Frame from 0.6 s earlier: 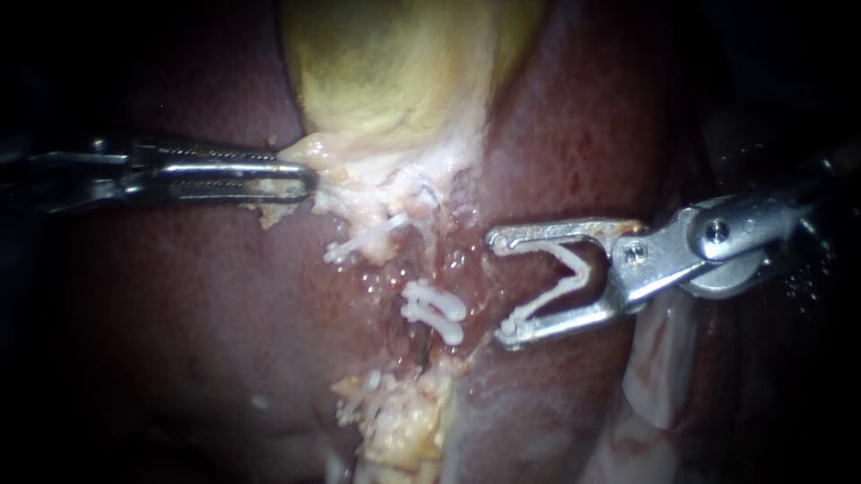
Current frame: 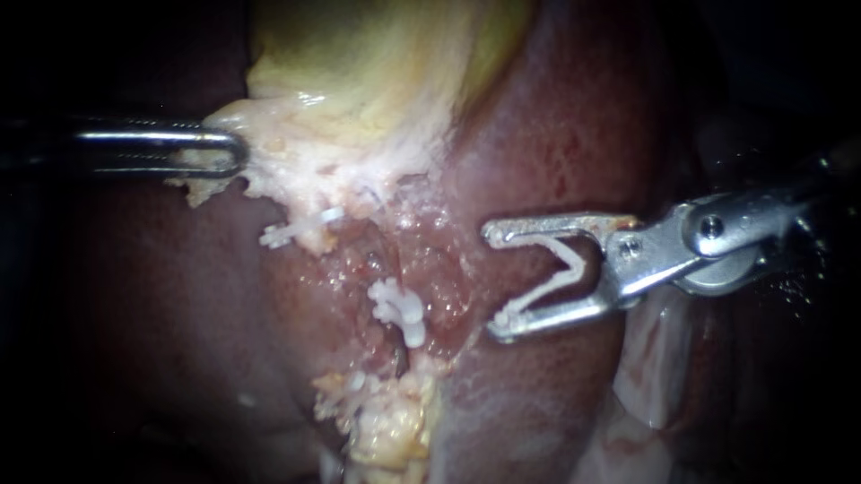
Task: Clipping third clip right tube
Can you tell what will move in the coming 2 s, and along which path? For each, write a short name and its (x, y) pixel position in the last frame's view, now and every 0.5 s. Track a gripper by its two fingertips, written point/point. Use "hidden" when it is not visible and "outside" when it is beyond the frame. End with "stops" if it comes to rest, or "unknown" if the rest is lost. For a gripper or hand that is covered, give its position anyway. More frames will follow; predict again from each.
white surgical clip: (542, 272) (486, 265) (426, 256) (398, 260) (401, 265)
right gripper: (484, 231)/(488, 332) (444, 227)/(433, 313) (383, 223)/(371, 297) (354, 228)/(344, 300) (349, 232)/(342, 305)

